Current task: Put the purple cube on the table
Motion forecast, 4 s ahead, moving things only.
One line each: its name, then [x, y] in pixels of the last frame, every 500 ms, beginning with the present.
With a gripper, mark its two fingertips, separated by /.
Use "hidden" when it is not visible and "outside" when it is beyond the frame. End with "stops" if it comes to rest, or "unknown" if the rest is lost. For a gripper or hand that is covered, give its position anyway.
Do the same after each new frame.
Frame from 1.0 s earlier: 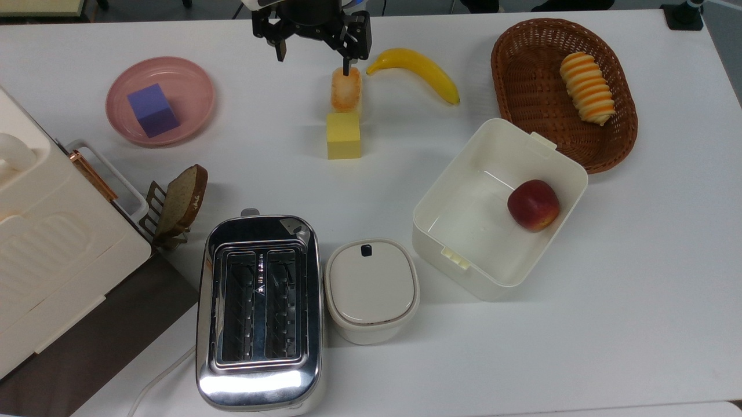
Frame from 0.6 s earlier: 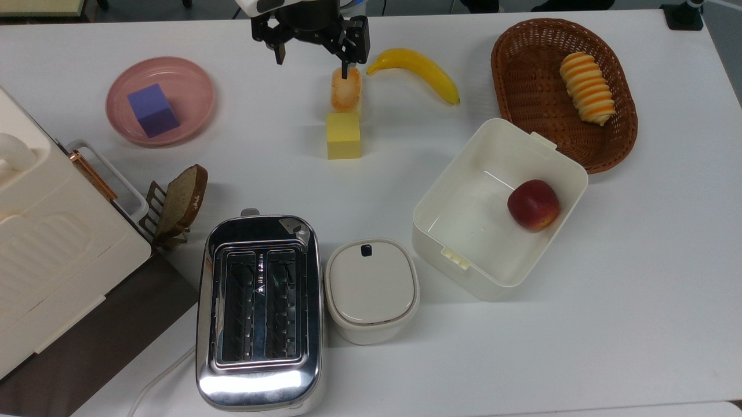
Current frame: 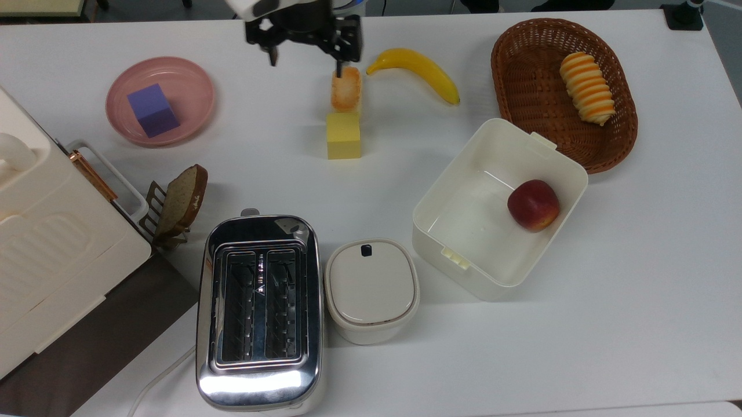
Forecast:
purple cube: [153, 110] [153, 110] [153, 110] [153, 110] [156, 106] [191, 88] [283, 124] [281, 132] [281, 132]
gripper: [279, 61]/[339, 72] [190, 65]/[248, 57] [139, 86]/[190, 69] [130, 114]/[178, 99] [141, 112]/[170, 103] [180, 94]/[211, 85] [267, 129]/[298, 122] [266, 132]/[316, 128] [287, 77]/[344, 78]

